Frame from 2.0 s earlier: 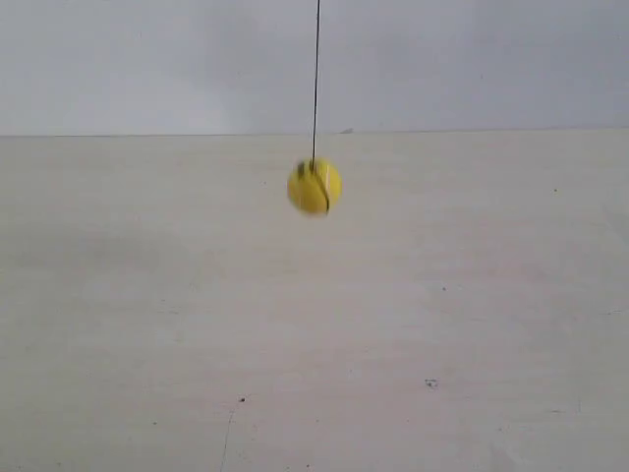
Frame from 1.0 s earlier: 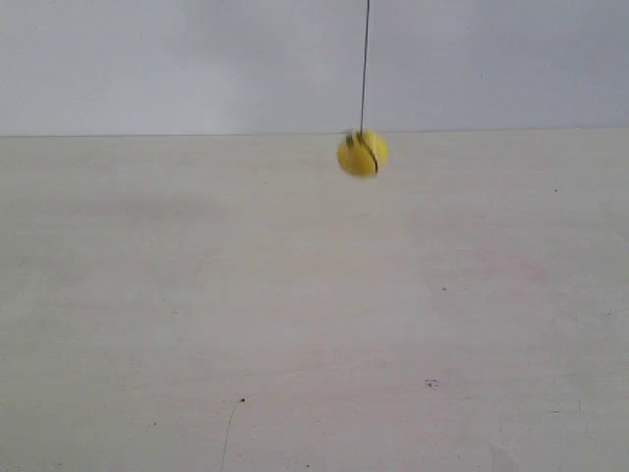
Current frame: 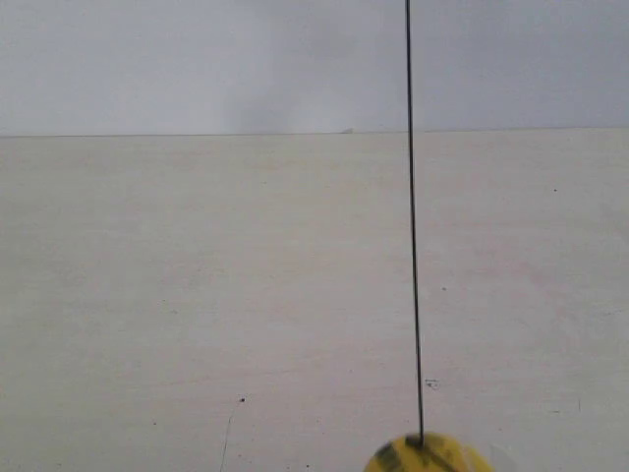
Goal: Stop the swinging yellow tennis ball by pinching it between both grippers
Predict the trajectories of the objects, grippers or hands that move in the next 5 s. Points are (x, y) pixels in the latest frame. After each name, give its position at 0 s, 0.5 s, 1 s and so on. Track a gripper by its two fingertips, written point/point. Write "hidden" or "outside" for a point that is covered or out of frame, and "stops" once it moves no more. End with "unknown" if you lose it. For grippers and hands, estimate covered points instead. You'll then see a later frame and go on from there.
yellow tennis ball: (429, 470) (425, 463) (422, 455) (369, 338) (284, 149) (289, 179) (294, 208) (322, 242) (328, 251) (334, 261) (336, 251)
robot's left gripper: outside (66, 134)/(69, 135) (163, 219)/(165, 221) (193, 242)/(194, 245) (227, 259)/(227, 263) (238, 268)/(239, 271) (263, 278)/(264, 281) (262, 273)/(263, 276) (279, 281)/(280, 285) (276, 275)/(277, 279) (280, 272)/(281, 276)
robot's right gripper: outside (543, 189)/(543, 189) (438, 274)/(438, 274) (413, 284)/(413, 284) (406, 286)/(406, 286) (405, 287)/(405, 287) (402, 288)/(402, 288) (405, 271)/(405, 271) (405, 274)/(405, 274) (398, 269)/(398, 269) (394, 259)/(394, 259)

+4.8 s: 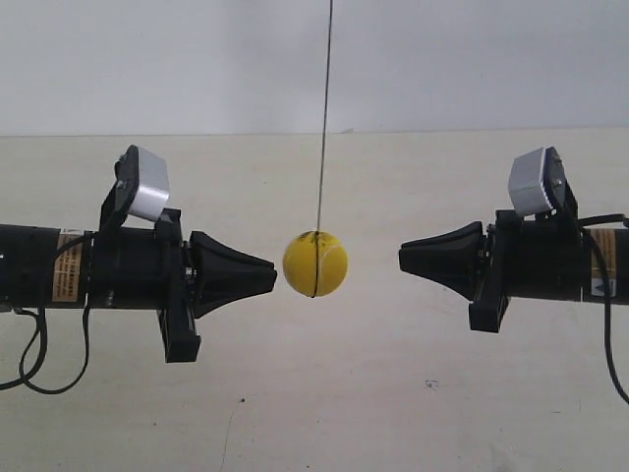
yellow tennis ball: (316, 264) (368, 233) (320, 274) (340, 292) (331, 283) (329, 283) (329, 282) (329, 281) (329, 282) (337, 287) (346, 287)
robot's left gripper: (277, 275)/(278, 279) (282, 270)/(283, 273) (282, 270)/(283, 274) (287, 275)/(288, 278) (303, 290)/(304, 293) (303, 288)/(304, 292) (303, 288)/(304, 292) (303, 289)/(304, 292) (303, 289)/(304, 292) (298, 289)/(299, 293) (298, 289)/(299, 293)
robot's right gripper: (398, 257)/(398, 257) (369, 269)/(369, 269) (372, 275)/(372, 275) (366, 273)/(366, 273) (360, 273)/(360, 273) (359, 272)/(359, 272) (359, 272)/(359, 272) (359, 272)/(359, 272) (360, 273)/(360, 273) (365, 277)/(365, 277) (375, 269)/(375, 269)

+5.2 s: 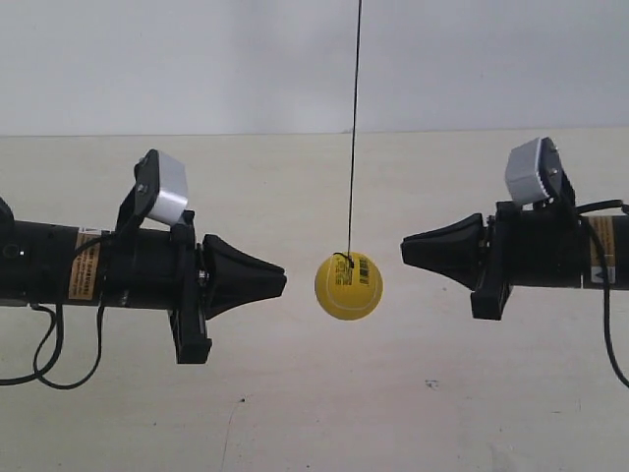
yellow tennis ball: (349, 286) (346, 288) (346, 291) (346, 295) (347, 297) (350, 292) (360, 280) (357, 286) (354, 293) stops
robot's left gripper: (286, 281)/(287, 284) (226, 191)/(228, 194) outside stops
robot's right gripper: (401, 250)/(401, 250) (418, 200)/(418, 200) outside outside outside outside outside outside outside outside outside

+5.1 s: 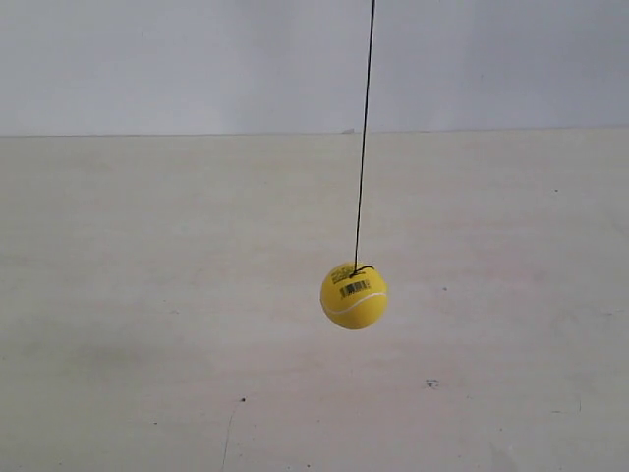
yellow tennis ball: (354, 295) (358, 298) (349, 310) (353, 301) (356, 303) (346, 314) (363, 292) (345, 308) (346, 305) (360, 298) (348, 314)

